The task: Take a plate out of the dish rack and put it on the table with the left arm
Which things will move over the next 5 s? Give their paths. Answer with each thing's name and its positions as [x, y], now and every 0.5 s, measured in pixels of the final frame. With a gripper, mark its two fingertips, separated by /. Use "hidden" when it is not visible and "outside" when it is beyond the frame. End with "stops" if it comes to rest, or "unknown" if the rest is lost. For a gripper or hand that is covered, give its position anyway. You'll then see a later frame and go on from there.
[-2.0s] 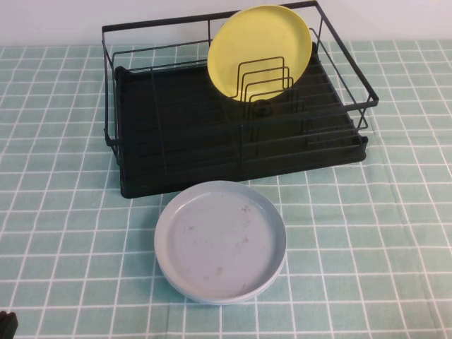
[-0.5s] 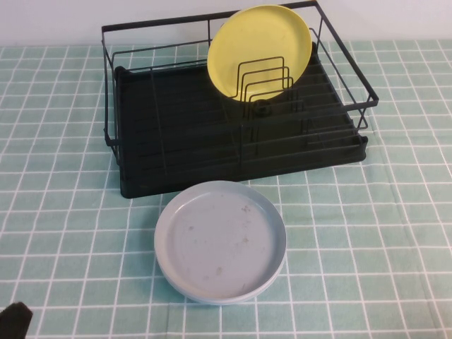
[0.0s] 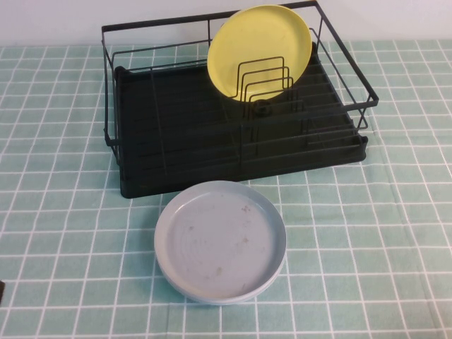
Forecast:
yellow plate: [259, 53] [259, 53] [259, 53] [259, 53] [259, 53] [259, 53] [259, 53] [259, 53] [261, 38] [260, 1] [249, 90]
robot's left gripper: outside outside outside outside outside [215, 14]/[238, 29] [214, 11]/[235, 26] [212, 27]/[234, 39] [223, 14]/[225, 15] outside [180, 93]/[181, 94]

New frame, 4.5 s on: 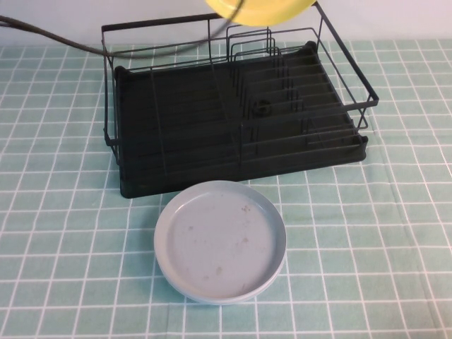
yellow plate: [260, 1] [249, 90] [238, 178] [232, 220] [231, 231] [231, 235] [230, 236] [229, 236] [224, 237] [219, 238] [219, 238]
robot's left gripper: outside [180, 93]/[181, 94] [172, 186]/[173, 187] [179, 213]/[181, 213] [165, 216]/[186, 220] [150, 182]/[169, 188] [275, 198]/[276, 199] [323, 210]/[323, 210] [301, 225]/[301, 225] [273, 113]/[273, 113] [172, 176]/[172, 176]

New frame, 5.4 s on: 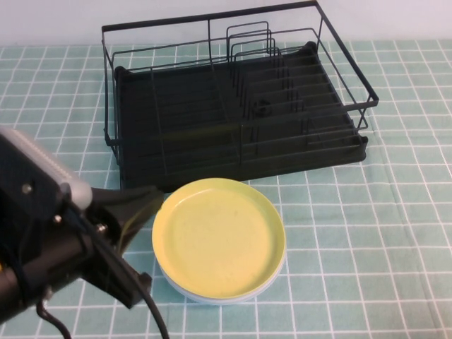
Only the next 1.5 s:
robot's left gripper: [162, 197]/[163, 197] [82, 217]/[82, 217] outside outside

